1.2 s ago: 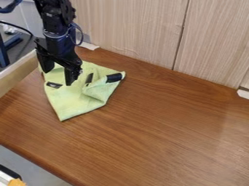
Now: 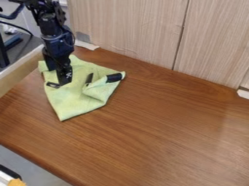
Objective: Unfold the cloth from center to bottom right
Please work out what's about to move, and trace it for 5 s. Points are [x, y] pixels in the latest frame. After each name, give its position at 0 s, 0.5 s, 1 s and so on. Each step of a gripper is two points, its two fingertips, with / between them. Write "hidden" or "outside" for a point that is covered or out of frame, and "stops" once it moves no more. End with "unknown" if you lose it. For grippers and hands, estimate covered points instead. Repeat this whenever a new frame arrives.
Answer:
light green cloth: [77, 86] [76, 85] [75, 84] [73, 84] [74, 84] [77, 84] [83, 86] [89, 93] [90, 94] stops
black robot gripper: [51, 70]/[62, 85] [52, 75]/[61, 86] [53, 80]/[59, 87] [55, 86]/[57, 89] [63, 83]/[65, 86] [74, 84]/[76, 86] [91, 106]/[93, 108] [96, 127]/[98, 130] [96, 124]/[100, 141] [96, 117]/[100, 132] [95, 109]/[101, 123]

